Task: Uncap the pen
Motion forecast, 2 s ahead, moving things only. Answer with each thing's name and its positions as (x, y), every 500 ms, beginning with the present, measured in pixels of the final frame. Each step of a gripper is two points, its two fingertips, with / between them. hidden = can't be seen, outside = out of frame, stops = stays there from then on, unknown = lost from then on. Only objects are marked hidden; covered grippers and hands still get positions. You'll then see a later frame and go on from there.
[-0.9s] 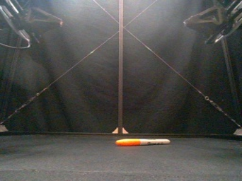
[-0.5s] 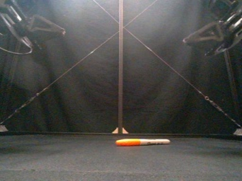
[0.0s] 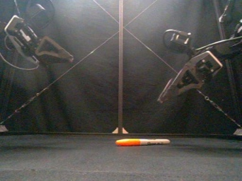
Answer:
orange-capped marker pen: (142, 142) (141, 142) (140, 141) (128, 121) (122, 109)
left gripper: (73, 58)/(71, 61) (73, 59)/(72, 62) (74, 61)/(72, 64) (89, 81)/(87, 85) (103, 101)/(101, 105)
right gripper: (159, 101)/(161, 102) (157, 120)/(157, 119) (156, 140)/(153, 137) (142, 124)/(141, 121) (134, 111)/(135, 109)

